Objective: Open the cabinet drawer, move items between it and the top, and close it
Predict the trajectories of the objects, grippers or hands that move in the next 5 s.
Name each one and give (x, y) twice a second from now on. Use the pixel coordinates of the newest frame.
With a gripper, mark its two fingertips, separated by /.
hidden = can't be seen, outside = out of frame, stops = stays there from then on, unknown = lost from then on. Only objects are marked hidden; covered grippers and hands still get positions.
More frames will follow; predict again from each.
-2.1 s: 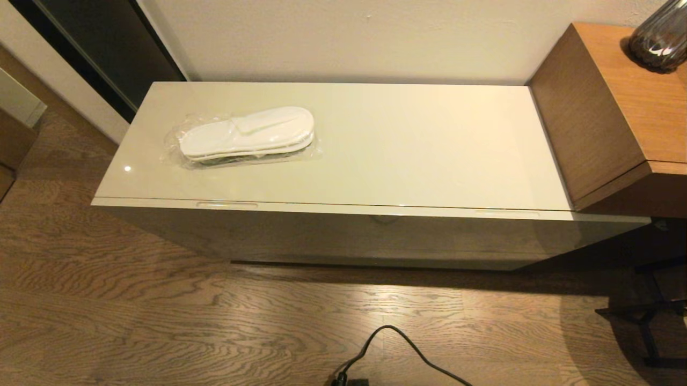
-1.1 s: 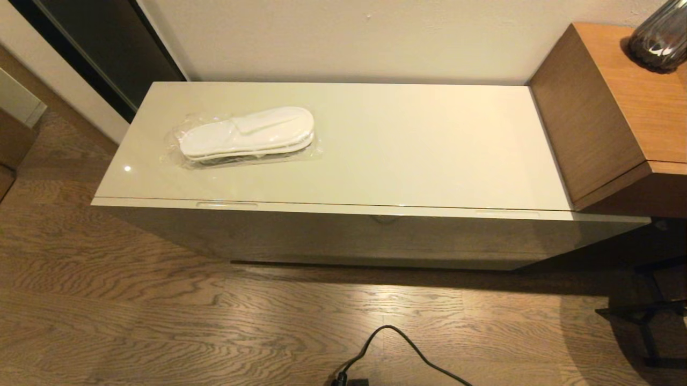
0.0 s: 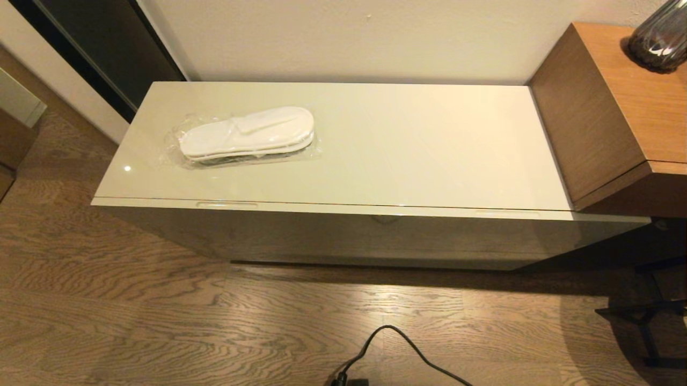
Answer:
glossy cream cabinet drawer: (367, 197) (367, 197) (367, 197) (367, 197) (367, 197) (367, 197) (367, 199) (367, 232) (366, 273) stops
robot's left gripper: outside outside (120, 225)/(122, 225) (187, 199)/(189, 198) (220, 198)/(222, 198) (227, 203)/(228, 203) (229, 218)/(231, 217) (228, 282)/(230, 282) (204, 304)/(206, 303) (124, 337)/(126, 336) (159, 307)/(161, 305)

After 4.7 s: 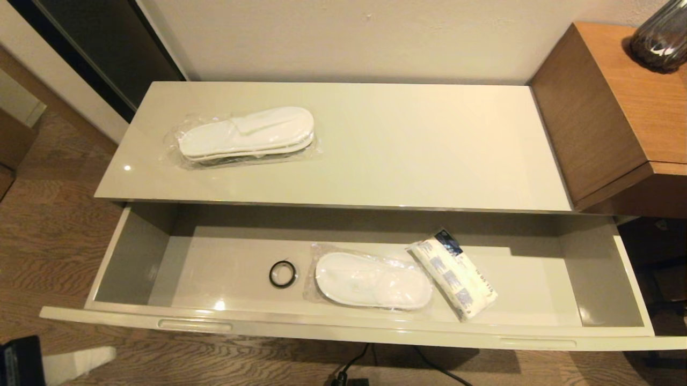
glossy cream cabinet drawer: (366, 277) (366, 277) (366, 277) (365, 289) (365, 298) stops
robot's left gripper: (118, 349)/(120, 348) (182, 289)/(184, 288) (213, 279)/(215, 279) (215, 345)/(216, 344) (204, 363)/(206, 362) (190, 197)/(192, 196) (173, 141)/(193, 120) (191, 162)/(217, 130) (197, 163)/(224, 127) (203, 157)/(226, 126) (215, 142)/(218, 137)

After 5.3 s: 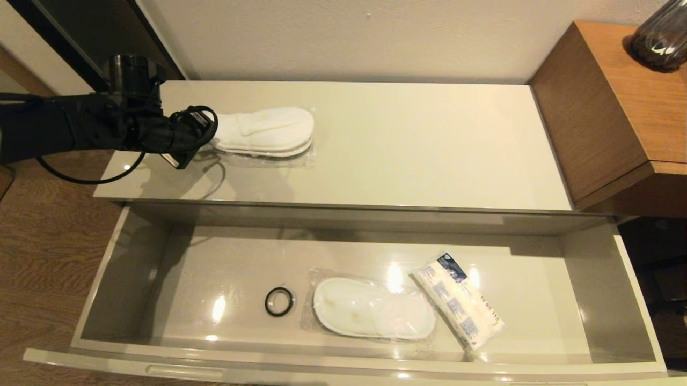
plastic-wrapped white slippers: (248, 133) (250, 156) (246, 234) (248, 292) (260, 284) stops
robot's left gripper: (218, 145)/(221, 141) (211, 149)/(214, 145) (201, 207)/(206, 202) (189, 295)/(195, 290) (218, 266)/(223, 262) (226, 267)/(230, 263) (219, 281)/(240, 260) (176, 295)/(214, 258) (104, 355)/(164, 305) (98, 358)/(128, 333) outside

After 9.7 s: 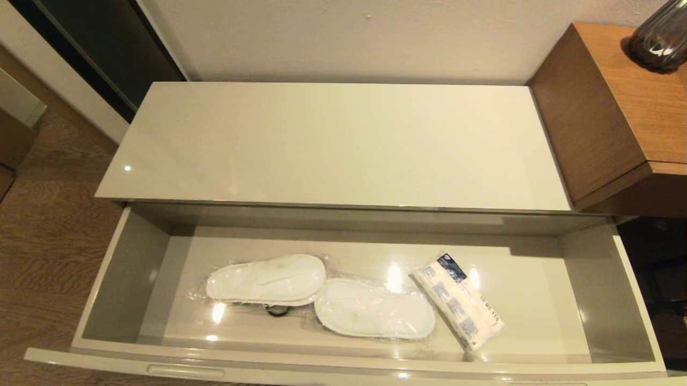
plastic-wrapped white slippers: (264, 282) (264, 282) (264, 282) (264, 282) (264, 282) (264, 282) (264, 282) (264, 282) (264, 282) (268, 266) hidden
glossy cream cabinet drawer: (365, 298) (365, 298) (365, 298) (365, 298) (365, 298) (365, 298) (365, 298) (365, 298) (365, 298) (365, 284) (366, 233)
robot's right gripper: outside outside outside outside outside (583, 362)/(584, 362) outside outside outside (525, 360)/(526, 360) (493, 261)/(494, 262)

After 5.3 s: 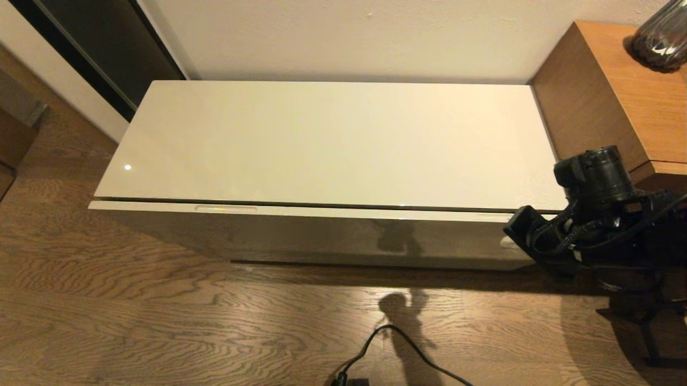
robot's right gripper: (505, 231)/(506, 232) (555, 211)/(557, 212) outside outside outside outside outside outside outside outside (553, 235)/(554, 235)

